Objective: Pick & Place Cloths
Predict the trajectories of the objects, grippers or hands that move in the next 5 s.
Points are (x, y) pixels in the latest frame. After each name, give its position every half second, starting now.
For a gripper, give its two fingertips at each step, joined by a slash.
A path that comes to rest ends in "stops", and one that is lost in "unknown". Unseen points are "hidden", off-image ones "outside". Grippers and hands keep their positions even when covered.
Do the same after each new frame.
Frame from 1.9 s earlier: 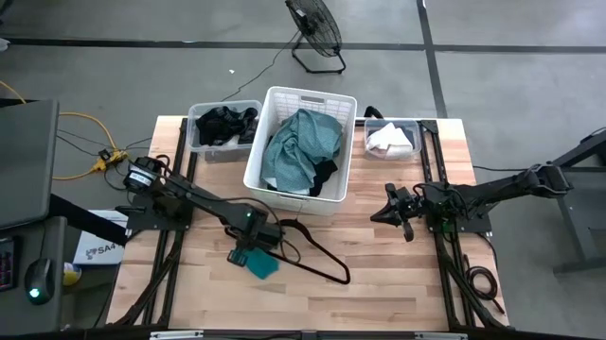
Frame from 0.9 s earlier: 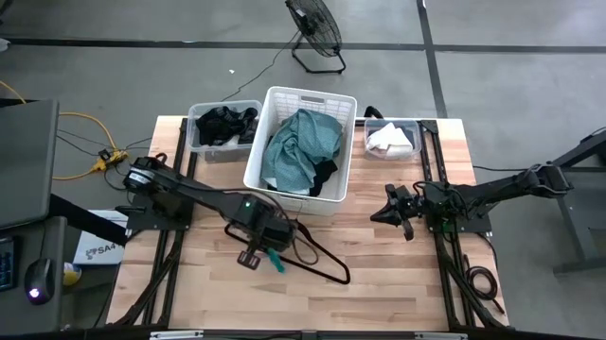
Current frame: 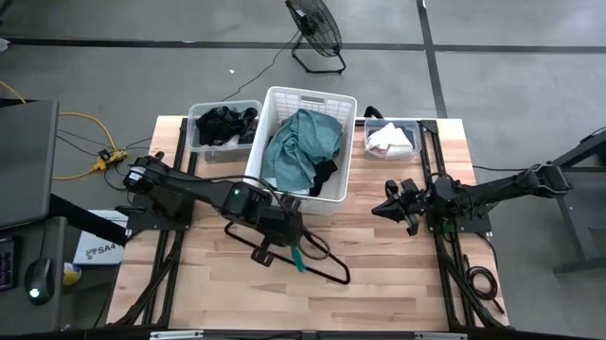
small teal cloth: (296, 251) (310, 242) (315, 240) (312, 238) (305, 237) (311, 227) (335, 197) (369, 154) (383, 132) stops
robot's left gripper: (291, 238)/(291, 238) (308, 230)/(308, 230) (312, 230)/(312, 230) (313, 230)/(313, 230) (313, 230)/(313, 230) (315, 227)/(311, 234) (301, 194)/(299, 212) (283, 191)/(282, 209) (264, 189)/(265, 206) (261, 196)/(261, 211) (253, 197)/(253, 212)
robot's right gripper: (372, 212)/(372, 212) (373, 223)/(373, 223) (347, 239)/(345, 226) (322, 243)/(320, 218) (310, 240)/(308, 224) (311, 227)/(311, 227) (334, 199)/(334, 199) (382, 149)/(382, 149) (392, 123)/(392, 123) (388, 124)/(388, 124) (387, 128)/(387, 128)

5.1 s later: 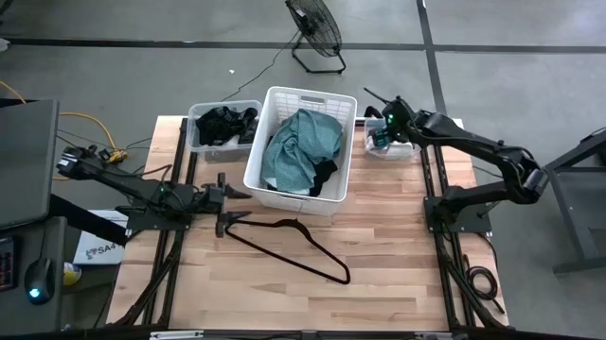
robot's left gripper: (252, 198)/(252, 212) (250, 203)/(249, 218) (250, 207)/(248, 221) (250, 204)/(249, 218) (250, 204)/(249, 218) (250, 209)/(247, 223) (247, 209)/(243, 223) (243, 209)/(239, 223) (238, 209)/(233, 224) (237, 214)/(232, 229) (236, 219)/(229, 233)
robot's right gripper: (389, 129)/(389, 128) (395, 130)/(395, 130) (393, 138)/(394, 138) (386, 130)/(396, 128) (385, 128)/(397, 125) (361, 169)/(369, 160) (357, 212)/(358, 200) (371, 227)/(367, 213) (380, 228)/(375, 214) (385, 226)/(380, 213) (385, 226)/(380, 213)

